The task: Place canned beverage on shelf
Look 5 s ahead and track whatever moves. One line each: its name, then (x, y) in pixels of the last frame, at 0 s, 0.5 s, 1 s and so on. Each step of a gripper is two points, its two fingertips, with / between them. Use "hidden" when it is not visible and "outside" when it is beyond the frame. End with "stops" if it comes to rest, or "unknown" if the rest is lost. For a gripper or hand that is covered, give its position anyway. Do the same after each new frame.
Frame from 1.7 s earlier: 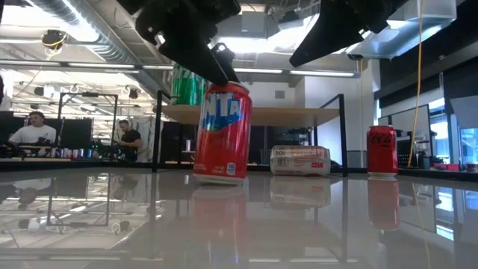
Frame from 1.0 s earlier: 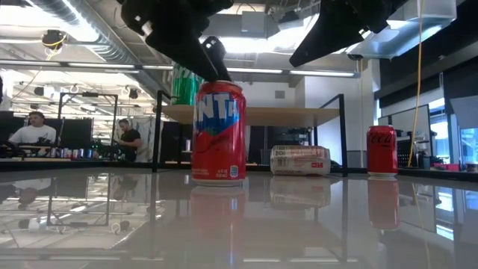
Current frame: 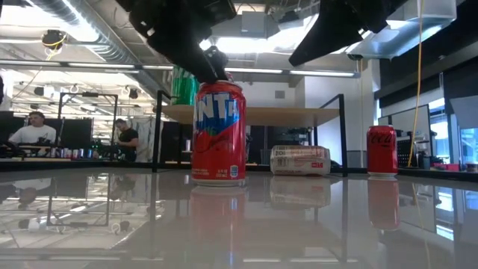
red Fanta can: (220, 133) (218, 133) (219, 123) (220, 106) (222, 89) (223, 59) (222, 52) (217, 78) (217, 80) stops
robot's left gripper: (234, 98)/(215, 82) (230, 111)/(208, 96) (229, 121)/(210, 110) (229, 120)/(218, 111) (226, 79)/(227, 68) (230, 10)/outside (213, 50)/(225, 44) (213, 70)/(225, 65) (212, 78)/(224, 74) stops
robot's right gripper: (291, 61)/(304, 57) (291, 60)/(304, 57) (290, 59)/(304, 56) (289, 58)/(303, 55) (289, 58)/(303, 54) (287, 50)/(305, 43) (281, 37)/(303, 29) (275, 51)/(296, 44) stops

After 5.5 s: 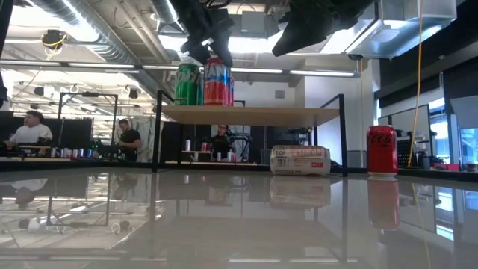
robot's left gripper: (216, 71)/(230, 66) (220, 45)/(232, 39) (200, 51)/(202, 57) (210, 64)/(207, 77) (215, 73)/(216, 87) (215, 76)/(217, 90) (214, 77)/(215, 92) (178, 53)/(177, 58) (128, 103)/(114, 104) (130, 100)/(113, 102) (130, 100)/(113, 102)
robot's right gripper: (275, 52)/(296, 44) (275, 53)/(295, 45) (275, 54)/(295, 46) (274, 55)/(294, 47) (274, 55)/(294, 48) (274, 55)/(294, 48) (275, 55)/(294, 48) (287, 73)/(301, 65) (315, 138)/(329, 121) (303, 148)/(324, 134) (293, 151)/(312, 135)

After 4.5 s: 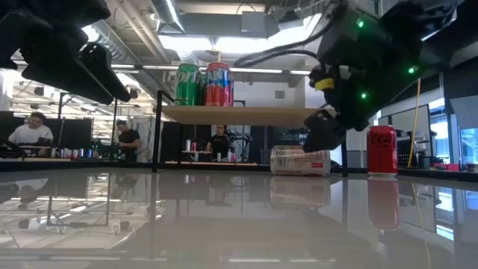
silver Diet Coke can: (300, 161) (300, 161) (300, 161) (299, 161) (287, 160) (280, 160) (269, 159) (262, 160) (260, 159) (264, 159) (265, 159)
robot's left gripper: (130, 100)/(113, 102) (130, 100)/(113, 102) (131, 98)/(115, 100) (131, 98)/(115, 100) (131, 98)/(115, 99) (143, 96)/(122, 93) (177, 114)/(153, 115) (202, 116)/(187, 118) (235, 114)/(220, 108) (248, 153)/(233, 153) (246, 160)/(234, 162)
robot's right gripper: (303, 148)/(324, 134) (293, 151)/(312, 135) (289, 157)/(308, 141) (289, 163)/(306, 148) (272, 146)/(287, 136) (276, 138)/(286, 132) (284, 179)/(289, 172) (272, 171)/(278, 167) (267, 167)/(273, 166) (265, 165)/(272, 165) (261, 162)/(268, 163)

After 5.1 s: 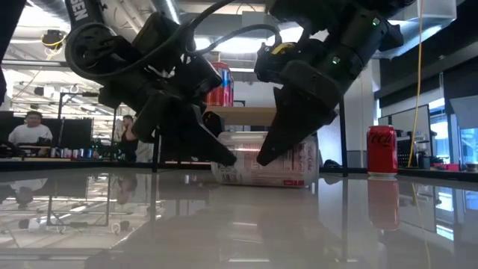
silver Diet Coke can: (265, 159) (268, 152) (258, 100) (211, 10) (207, 1) (211, 3) (214, 5) (218, 7) (221, 9) (236, 35) (256, 78)
robot's left gripper: (246, 160)/(235, 162) (245, 158)/(234, 160) (244, 108)/(229, 100) (202, 28)/(176, 1) (200, 21)/outside (204, 30)/outside (205, 31)/(184, 2) (206, 35)/(189, 8) (207, 36)/(190, 10) (209, 68)/(191, 44) (187, 126)/(158, 113)
robot's right gripper: (258, 159)/(266, 161) (291, 100)/(290, 111) (373, 60)/(362, 74) (338, 84)/(341, 99) outside outside outside outside/(236, 14) outside/(235, 8) outside/(244, 20) (264, 56)/(270, 76)

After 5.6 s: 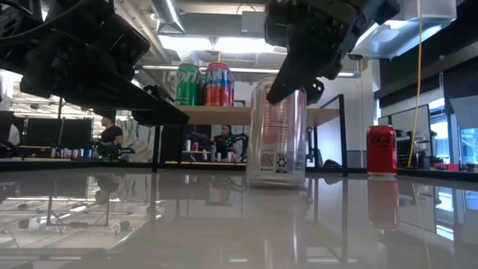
silver Diet Coke can: (277, 132) (274, 132) (272, 132) (276, 132) (281, 132) (276, 133) (276, 133) (276, 133) (280, 133) (287, 132) (288, 132)
robot's left gripper: (188, 121)/(158, 106) (188, 121)/(158, 106) (218, 115)/(203, 103) (253, 129)/(238, 121) (247, 124)/(211, 108) (241, 140)/(239, 143) (249, 123)/(222, 113) (230, 137)/(206, 133) (246, 130)/(236, 132) (260, 134)/(237, 133) (214, 149)/(166, 145)
robot's right gripper: (269, 100)/(270, 119) (267, 99)/(265, 121) (335, 75)/(326, 103) (291, 110)/(306, 120) (306, 131)/(314, 125) (295, 122)/(306, 121) (300, 139)/(306, 126) (310, 113)/(314, 108) (292, 127)/(308, 121) (318, 142)/(325, 125) (341, 115)/(340, 105)

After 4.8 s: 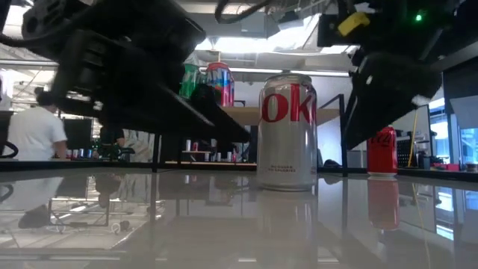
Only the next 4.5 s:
silver Diet Coke can: (288, 132) (288, 132) (288, 132) (288, 132) (288, 132) (282, 120) (272, 99) (262, 79) (260, 76) (255, 84)
robot's left gripper: (249, 137)/(214, 133) (188, 153)/(142, 157) (176, 154)/(125, 167) (175, 155)/(125, 167) (176, 154)/(126, 167) (171, 157)/(112, 168) (173, 154)/(116, 164) (175, 153)/(118, 164) (175, 153)/(119, 164) (178, 152)/(123, 165)
robot's right gripper: (342, 145)/(343, 128) (327, 70)/(335, 66) (266, 44)/(301, 62) (265, 72)/(299, 90) (260, 100)/(296, 110) (264, 98)/(287, 101) (255, 16)/(274, 24) (243, 41)/(258, 48) (252, 58)/(265, 64) (246, 68)/(256, 73)

